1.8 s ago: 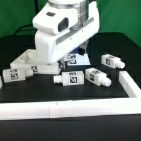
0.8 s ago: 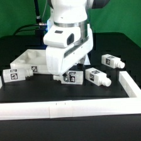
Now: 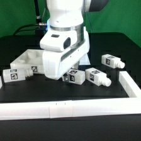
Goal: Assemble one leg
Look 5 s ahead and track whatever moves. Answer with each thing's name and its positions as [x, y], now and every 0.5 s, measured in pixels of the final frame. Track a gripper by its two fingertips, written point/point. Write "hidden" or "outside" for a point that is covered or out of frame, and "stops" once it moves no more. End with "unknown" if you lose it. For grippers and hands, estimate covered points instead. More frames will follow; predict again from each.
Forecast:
white table leg with tags: [73, 76] [80, 60] [82, 57] [82, 56] [84, 58] [86, 60] stops
white table leg with tags: [98, 77] [98, 77] [98, 77] [98, 77] [98, 77] [98, 77] [98, 77] [98, 77] [98, 77] [96, 74] [92, 66]
gripper: [69, 79]/[73, 75] [73, 64]/[79, 61] [77, 59]/[84, 57] [75, 55]/[82, 53] [80, 60]/[87, 59] [78, 63]/[91, 59] [76, 57]/[94, 51] [87, 69]/[105, 63] [84, 78]/[101, 71] [87, 77]/[95, 73] [84, 69]/[91, 66]

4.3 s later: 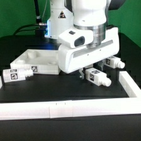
white table leg with tags: [98, 77] [94, 69] [90, 61] [85, 55] [76, 55] [62, 65] [47, 80] [40, 84] stops
gripper: [83, 78]/[99, 71] [87, 76]/[94, 73] [82, 59]/[89, 57] [77, 55]/[84, 52] [68, 54]/[76, 51] [48, 66]/[57, 62] [35, 80]/[44, 76] [29, 85]/[37, 81] [24, 87]/[42, 79] [18, 66]/[38, 58] [11, 53]/[31, 46]

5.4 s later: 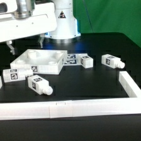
white square tabletop: [40, 61] [40, 61] [40, 61] [40, 61] [40, 61] [41, 60] [42, 59] [49, 57] [65, 50] [79, 58] [82, 61]
gripper: [16, 53]/[36, 48] [19, 54]/[38, 51] [16, 55]/[36, 52] [10, 61]/[28, 58] [11, 63]/[28, 61] [17, 62]/[21, 61] [19, 62]/[20, 61] [27, 58]/[28, 58] [37, 50]/[39, 49] [53, 61]/[55, 61] [53, 62]/[55, 62]

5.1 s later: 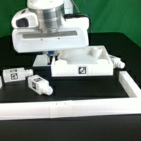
white square tabletop: [82, 61] [96, 71] [97, 78] [95, 81] [97, 84] [98, 86] [98, 88] stops
gripper: [53, 63]/[55, 63] [68, 74]/[70, 74] [69, 77]/[71, 77] [61, 85]/[63, 85] [65, 88]/[68, 88] [65, 86]/[68, 86] [58, 86]/[74, 88] [54, 82]/[79, 84] [59, 69]/[82, 71] [63, 67]/[86, 68] [71, 62]/[93, 62]

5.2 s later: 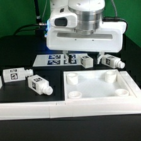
white table leg with tags: [85, 60] [85, 60] [85, 60] [85, 60] [85, 60] [85, 60] [85, 60] [86, 61] [88, 59] [91, 53] [95, 47]
gripper: [71, 62]/[94, 62] [77, 60]/[97, 60] [79, 57]/[99, 57] [75, 55]/[96, 56] [78, 55]/[98, 56] [77, 54]/[97, 55] [78, 57]/[97, 57] [78, 58]/[96, 59] [83, 58]/[91, 59] [86, 49]/[94, 50] [90, 46]/[99, 45]

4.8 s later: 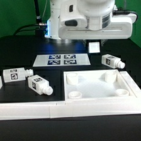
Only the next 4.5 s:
white table leg with tags: [94, 47] [98, 46] [108, 41] [118, 43] [119, 45] [122, 60] [124, 75] [123, 78] [124, 80] [124, 80]
gripper: [89, 45]/[98, 45] [91, 42]/[101, 42] [99, 38]/[110, 37] [106, 39]/[118, 38] [111, 42]/[123, 40] [113, 59]/[125, 58] [116, 70]/[128, 69] [116, 72]/[127, 71] [117, 76]/[128, 75] [113, 76]/[131, 75]

